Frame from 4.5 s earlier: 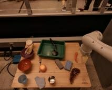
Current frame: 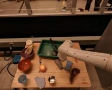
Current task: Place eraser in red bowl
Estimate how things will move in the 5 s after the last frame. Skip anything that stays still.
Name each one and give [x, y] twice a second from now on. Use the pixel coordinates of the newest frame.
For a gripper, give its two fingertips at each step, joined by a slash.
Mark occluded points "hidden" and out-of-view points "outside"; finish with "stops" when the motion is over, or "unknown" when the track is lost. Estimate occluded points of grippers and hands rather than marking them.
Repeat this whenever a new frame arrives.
robot's right gripper: [63, 67]/[57, 57] [63, 67]/[57, 57] [63, 68]/[57, 58] [64, 66]/[54, 59] [61, 64]/[50, 63] [61, 62]/[49, 63] [63, 62]/[51, 62] [63, 63]/[52, 63] [64, 63]/[53, 63] [64, 63]/[54, 63] [63, 63]/[55, 63]

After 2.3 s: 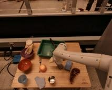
robot's right gripper: [60, 63]/[49, 64] [62, 62]/[51, 62] [63, 63]/[52, 63] [63, 63]/[52, 63] [64, 63]/[53, 63] [64, 63]/[54, 63] [63, 63]/[56, 63] [61, 62]/[59, 62] [60, 61]/[59, 61] [62, 61]/[57, 61] [65, 62]/[54, 62]

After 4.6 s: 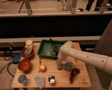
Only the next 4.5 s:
gray eraser: [59, 64] [60, 64] [60, 64] [60, 64] [60, 64] [59, 64] [58, 63] [58, 62] [55, 61] [52, 61]
robot's right gripper: [63, 62]/[56, 62] [65, 62]/[54, 63] [63, 63]/[52, 64] [62, 64]/[52, 66] [60, 65]/[55, 66] [58, 65]/[57, 65] [58, 64]/[58, 64] [57, 62]/[57, 62] [55, 61]/[54, 61] [52, 60]/[51, 60]

